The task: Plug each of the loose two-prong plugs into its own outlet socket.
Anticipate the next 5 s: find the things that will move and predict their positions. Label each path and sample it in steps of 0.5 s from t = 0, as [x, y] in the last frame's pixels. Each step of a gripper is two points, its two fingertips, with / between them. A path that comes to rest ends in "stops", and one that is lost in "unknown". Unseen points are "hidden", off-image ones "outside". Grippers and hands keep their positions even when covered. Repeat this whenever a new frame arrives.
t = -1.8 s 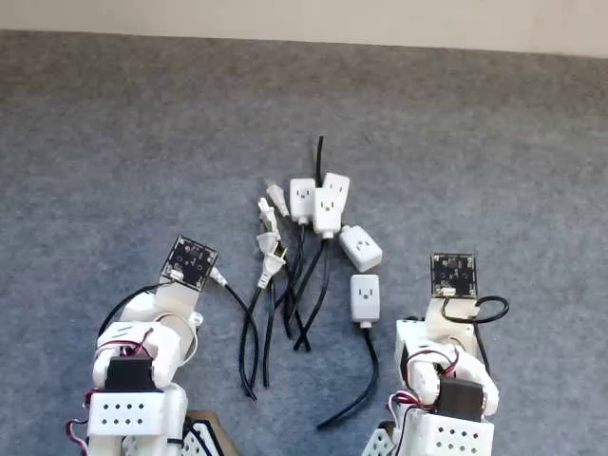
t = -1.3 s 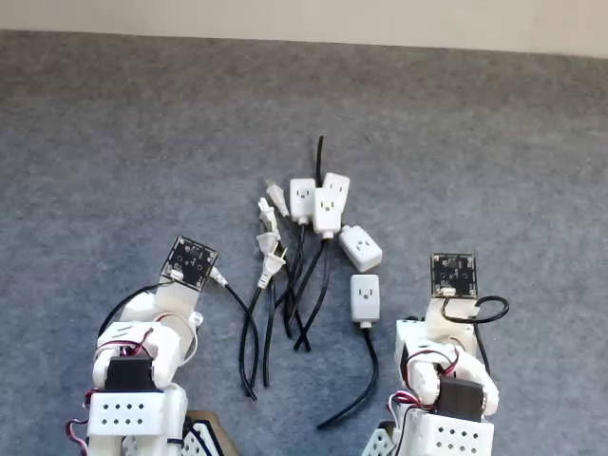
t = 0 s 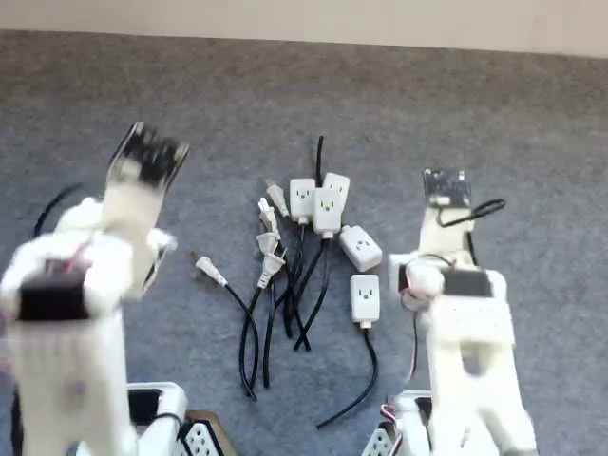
white outlet socket with cord: [327, 212] [327, 212] [327, 212] [327, 212] [330, 217] [332, 220] [332, 222] [333, 224] [333, 224] [330, 224] [321, 213]
left gripper: [131, 261]/[144, 266] [189, 239]/[205, 247] [246, 217]/[265, 228] [304, 195]/[325, 209] [311, 201]/[339, 219] [316, 206]/[348, 225] [316, 209]/[348, 226] [316, 212]/[348, 227] [317, 217]/[348, 232] [314, 219]/[342, 235] [306, 206]/[331, 222]
right gripper: [441, 277]/[429, 277] [437, 282]/[425, 282] [433, 288]/[421, 288] [428, 293]/[417, 293] stops

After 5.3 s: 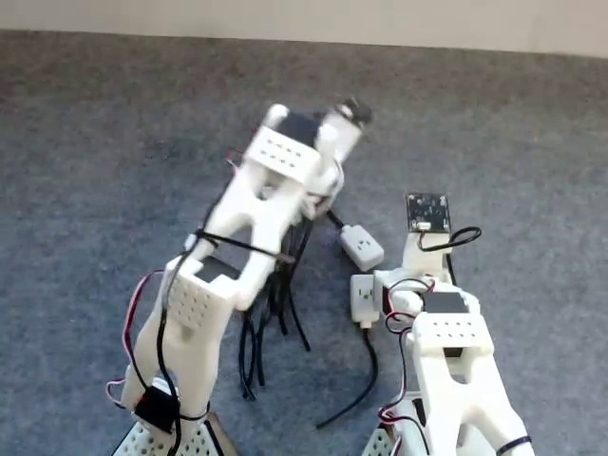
white outlet socket with cord: [313, 197] [202, 161] [116, 210] [166, 311] [191, 338] [192, 339] [193, 347] [196, 360] [198, 368] [198, 366] [199, 357]
left gripper: [301, 190]/[325, 205] [191, 154]/[211, 171] [107, 200]/[122, 221] [158, 300]/[167, 323] [184, 326]/[191, 353] [172, 300]/[185, 325] [170, 293]/[183, 319] [180, 310]/[186, 340] [189, 330]/[189, 364] [195, 346]/[194, 383] [194, 342]/[194, 374]

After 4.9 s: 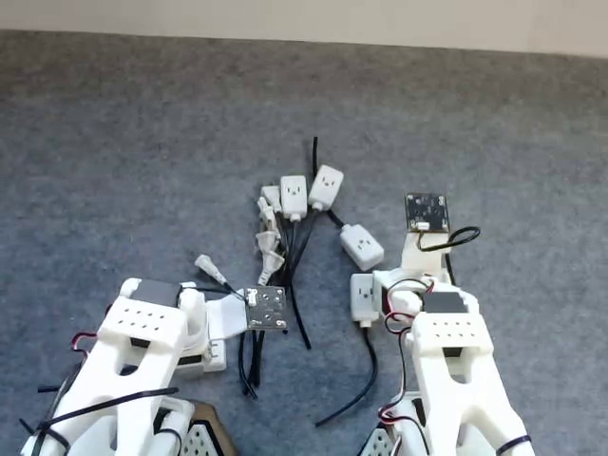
white outlet socket with cord: [199, 357] [199, 357] [200, 359] [204, 343] [211, 315] [211, 311] [203, 337] [200, 348] [200, 348] [205, 325] [205, 325]
left gripper: [194, 342]/[195, 374] [193, 342]/[192, 372] [194, 343]/[193, 371] [199, 328]/[197, 355] [206, 303]/[205, 330] [205, 295]/[204, 322] [196, 305]/[193, 335] [187, 313]/[183, 342] [186, 328]/[181, 358] [190, 306]/[187, 332] [196, 286]/[195, 312]

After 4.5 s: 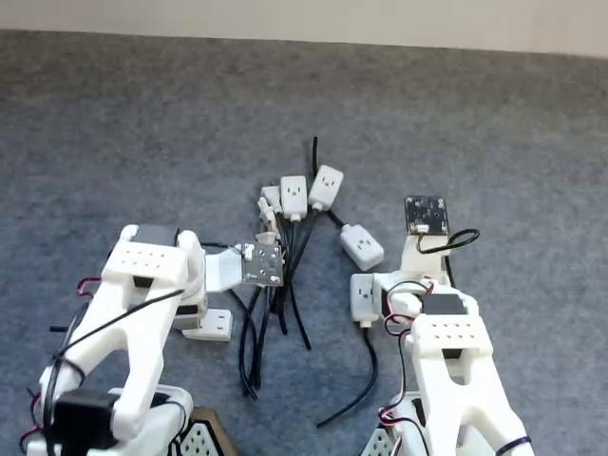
white outlet socket with cord: [205, 325] [205, 325] [205, 325] [205, 325] [205, 325] [205, 325] [205, 325] [198, 323] [188, 319] stops
white two-prong plug with cord: [211, 271] [212, 269] [214, 267] [215, 266] [215, 266] [215, 266] [217, 255] [219, 245] [246, 220] [318, 269] [344, 326]
left gripper: [190, 306]/[187, 332] [196, 286]/[195, 312] [202, 266]/[203, 293] [206, 251]/[211, 276] [205, 258]/[222, 272] [205, 264]/[232, 267] [208, 256]/[228, 254] [211, 246]/[229, 244] [237, 219]/[255, 222] [315, 261]/[319, 278] [343, 316]/[340, 336]
right gripper: [423, 294]/[411, 294] [421, 295]/[410, 295] [419, 295]/[408, 295] [418, 295]/[407, 295] [418, 295]/[407, 295] [418, 295]/[407, 295] [418, 295]/[407, 295] [418, 295]/[407, 295] [450, 294]/[439, 293] [488, 315]/[477, 312] [523, 332]/[512, 327]

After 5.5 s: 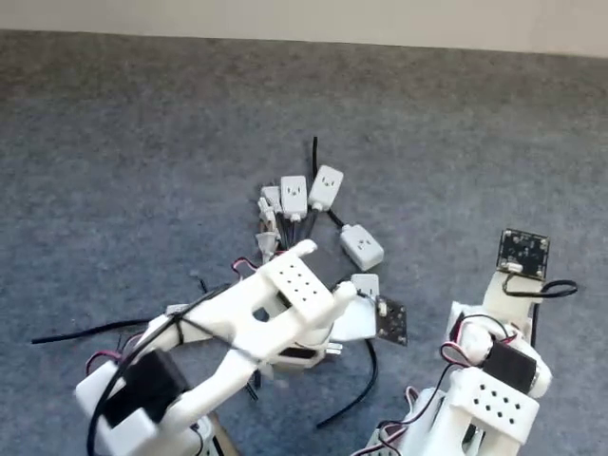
white two-prong plug with cord: [315, 348] [315, 348] [315, 348] [315, 348] [315, 348] [314, 344] [313, 339] [312, 335] [300, 350] stops
left gripper: [311, 335]/[301, 368] [173, 242]/[193, 267] [55, 303]/[80, 311] [42, 313]/[67, 319] [38, 313]/[63, 318] [39, 314]/[64, 320] stops
right gripper: [494, 327]/[483, 324] [441, 306]/[427, 307] [323, 302]/[308, 316] [318, 329]/[300, 351] [313, 334]/[295, 363] [313, 332]/[296, 359] [313, 330]/[297, 355] [313, 328]/[298, 351] [297, 337]/[288, 361] stops

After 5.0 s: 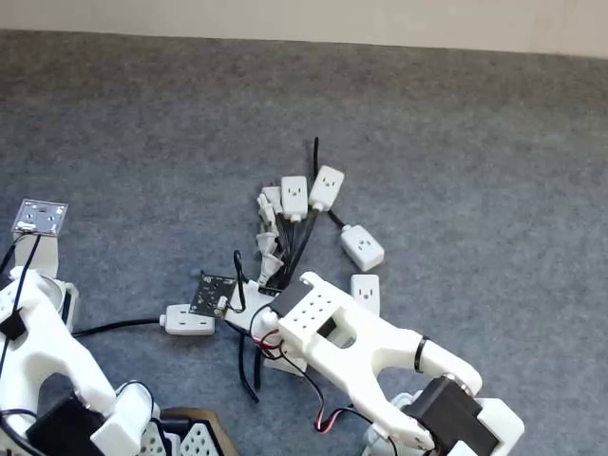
white two-prong plug with cord: [300, 350] [290, 342] [290, 342] [273, 336] [272, 334] hidden hidden hidden [281, 260] [268, 283] hidden
white two-prong plug with cord: [271, 268] [270, 267] [270, 267] [260, 266] [253, 265] stops
left gripper: [42, 316]/[67, 322] [47, 320]/[71, 326] [47, 320]/[71, 326] [47, 320]/[71, 326] [46, 317]/[71, 323] [42, 303]/[67, 310] [91, 290]/[130, 308] [153, 278]/[210, 308] [191, 265]/[259, 305] [195, 250]/[262, 298] [195, 253]/[265, 298]
right gripper: [296, 337]/[288, 358] [288, 332]/[279, 350] [288, 332]/[279, 350] [274, 326]/[266, 344] [276, 319]/[266, 336] [285, 292]/[273, 305] [289, 274]/[276, 284] [293, 258]/[277, 264] [289, 257]/[273, 262] [276, 278]/[261, 287] [288, 288]/[273, 297]

